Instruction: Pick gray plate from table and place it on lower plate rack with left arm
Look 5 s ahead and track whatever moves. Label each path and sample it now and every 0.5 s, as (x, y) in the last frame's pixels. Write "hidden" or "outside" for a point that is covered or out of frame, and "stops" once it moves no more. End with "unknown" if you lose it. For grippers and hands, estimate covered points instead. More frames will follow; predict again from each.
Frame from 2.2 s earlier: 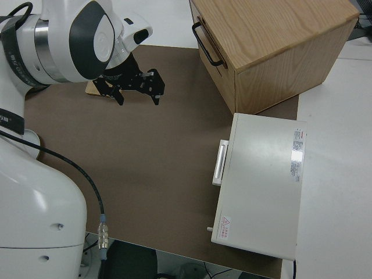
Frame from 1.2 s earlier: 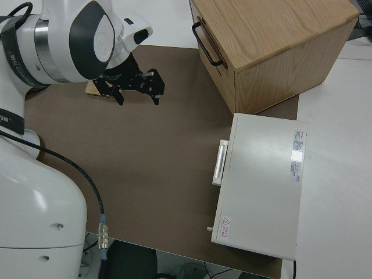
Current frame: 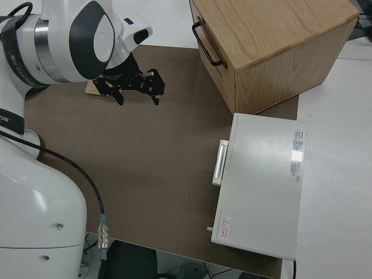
gray plate: (21, 148) (21, 148) (21, 148) (21, 148) (21, 148) (21, 148) (21, 148) (22, 147) (20, 145) (11, 135) hidden

